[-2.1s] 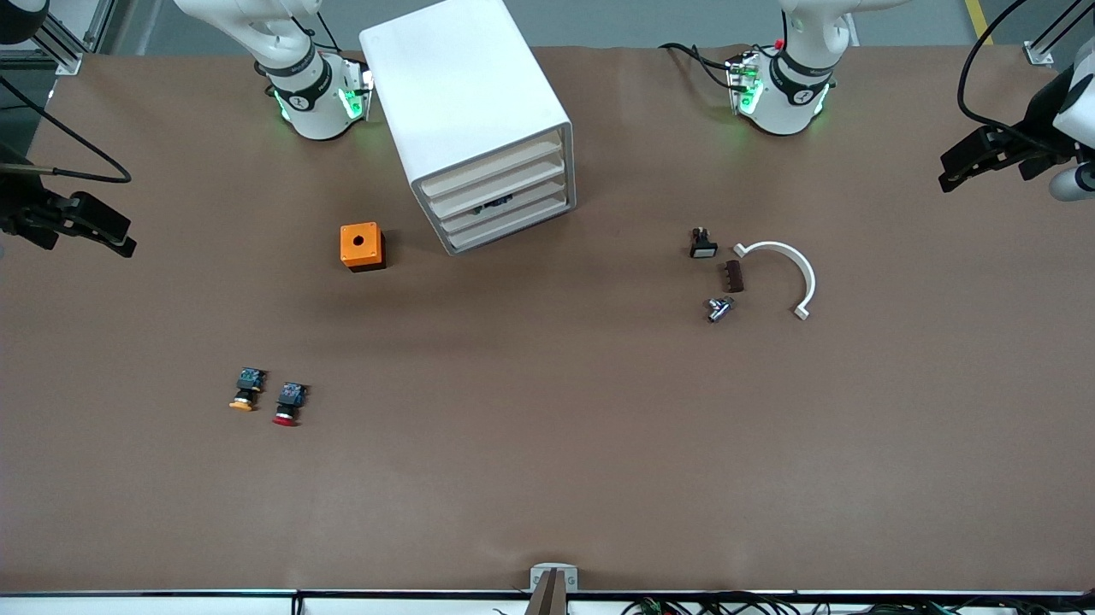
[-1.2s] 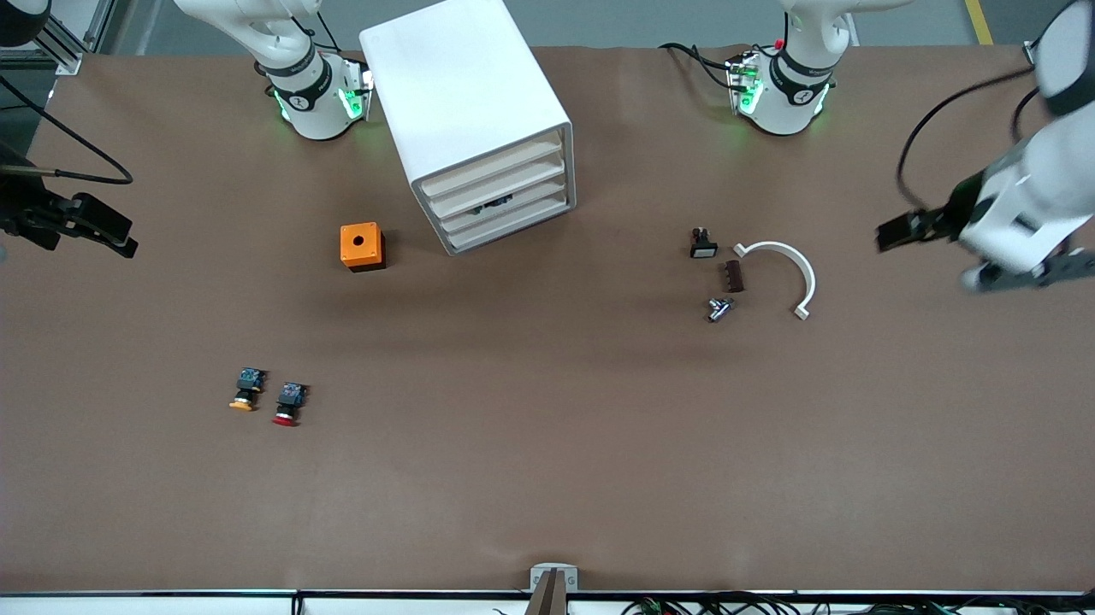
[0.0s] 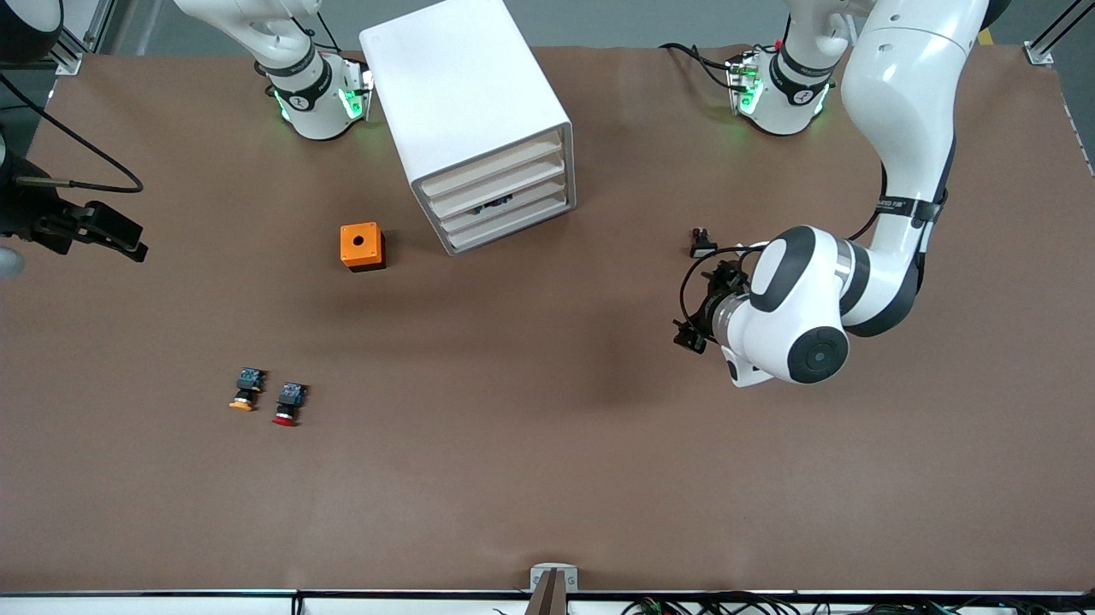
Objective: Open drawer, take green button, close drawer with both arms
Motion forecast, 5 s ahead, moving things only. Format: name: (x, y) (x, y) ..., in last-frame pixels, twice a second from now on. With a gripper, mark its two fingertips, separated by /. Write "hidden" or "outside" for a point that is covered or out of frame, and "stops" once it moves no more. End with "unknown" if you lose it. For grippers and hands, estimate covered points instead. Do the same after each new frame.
white drawer: (481, 157) (481, 157) (481, 157) (481, 157) (481, 157) (481, 157) (481, 157) (502, 204) (508, 217) stops
green push button: (493, 202) (493, 202) (493, 202) (493, 202) (493, 202) (493, 202) (493, 202) (513, 248) (518, 261) stops
robot's left gripper: (678, 321)/(704, 277) (628, 306)/(644, 258) (578, 270)/(581, 234) (548, 241)/(543, 218) (530, 213)/(524, 198) (525, 200)/(520, 189) (523, 196)/(522, 192) (547, 249)/(546, 245) (554, 280)/(552, 259) (597, 340)/(594, 298) (663, 375)/(670, 326)
robot's right gripper: (71, 248)/(141, 255) (76, 248)/(144, 255) (77, 248)/(145, 255) (77, 248)/(145, 255) (79, 246)/(147, 253) (83, 246)/(151, 253) (116, 244)/(179, 255) (191, 249)/(247, 270) (326, 250)/(373, 281) (427, 262)/(463, 299) (487, 245)/(516, 281)

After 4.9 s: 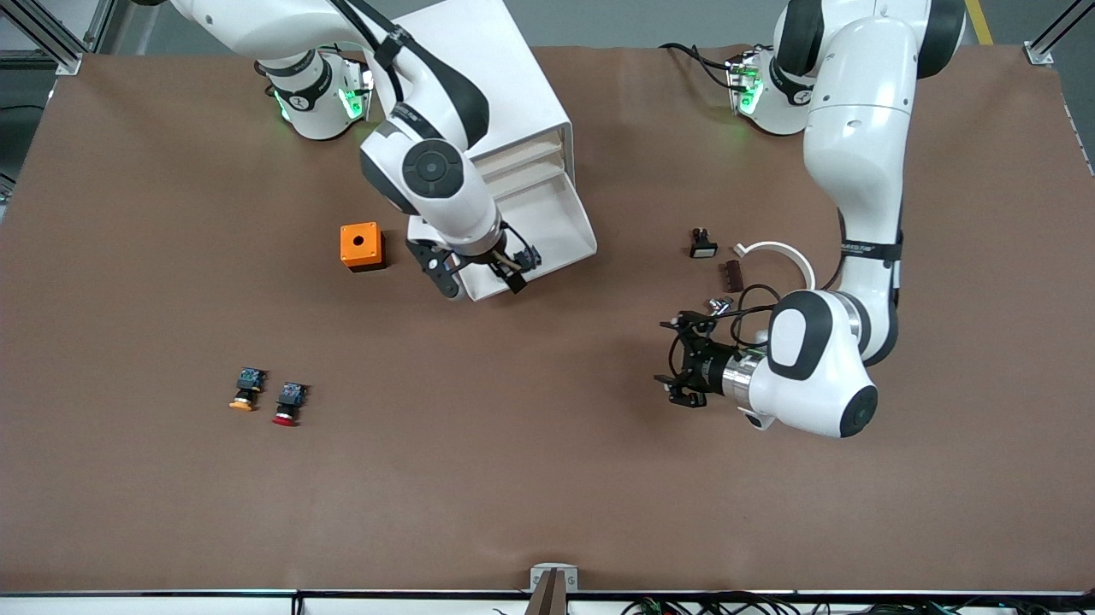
white drawer: (508, 217) (508, 217) (508, 217) (508, 217) (508, 217) (508, 217) (508, 217) (507, 215) (495, 188) (482, 160) (481, 157)
green push button: (518, 261) (518, 261) (518, 263) (518, 264) (489, 288) (441, 326) (392, 364) (352, 391) (339, 403) stops
robot's left gripper: (658, 374)/(663, 326) (708, 362)/(736, 317) (733, 367)/(771, 331) (710, 370)/(755, 344) (645, 349)/(695, 330) (616, 352)/(665, 336) (570, 333)/(614, 318) (535, 299)/(576, 282) (509, 264)/(550, 249) (489, 232)/(528, 216) (496, 260)/(535, 240)
robot's right gripper: (484, 247)/(513, 282) (497, 244)/(525, 278) (508, 246)/(534, 279) (514, 246)/(537, 274) (518, 256)/(530, 269) (504, 279)/(520, 290) (401, 347)/(421, 351) (328, 390)/(348, 391) (328, 393)/(347, 394) (314, 403)/(352, 405) (249, 403)/(301, 409)

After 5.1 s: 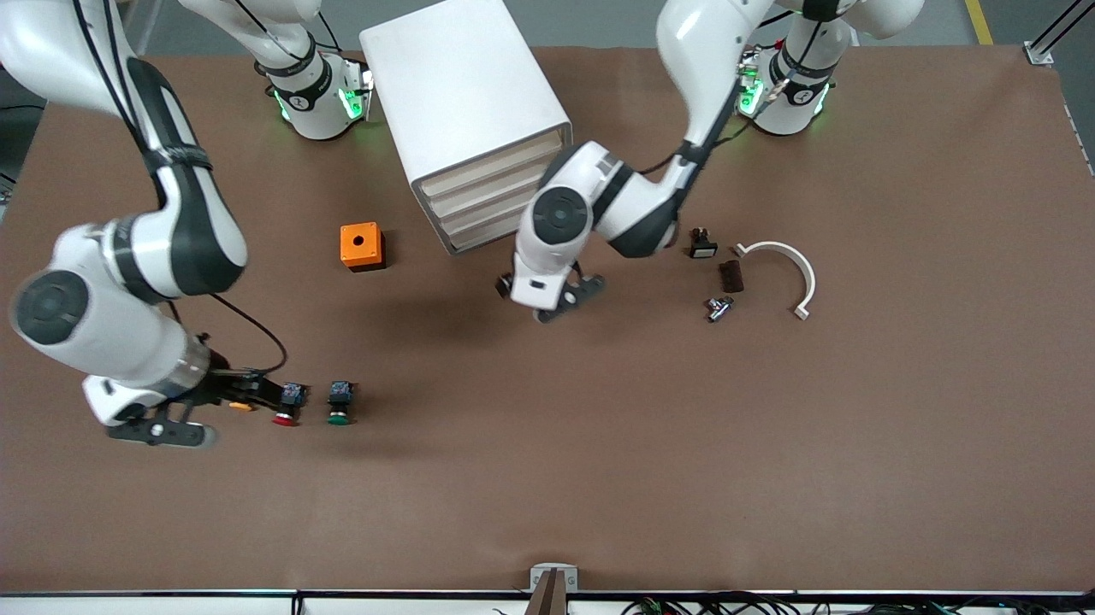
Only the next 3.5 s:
robot's left gripper: (512, 287)/(552, 263) (636, 344)/(677, 310) (760, 328)/(814, 301) (868, 258)/(935, 242) (926, 231)/(997, 219) (923, 210)/(993, 198) (926, 208)/(998, 200) (926, 201)/(1001, 193)
robot's right gripper: (223, 399)/(276, 404) (123, 336)/(182, 343) (73, 276)/(136, 284) (67, 267)/(132, 275) (54, 264)/(120, 272) (48, 261)/(115, 269) stops

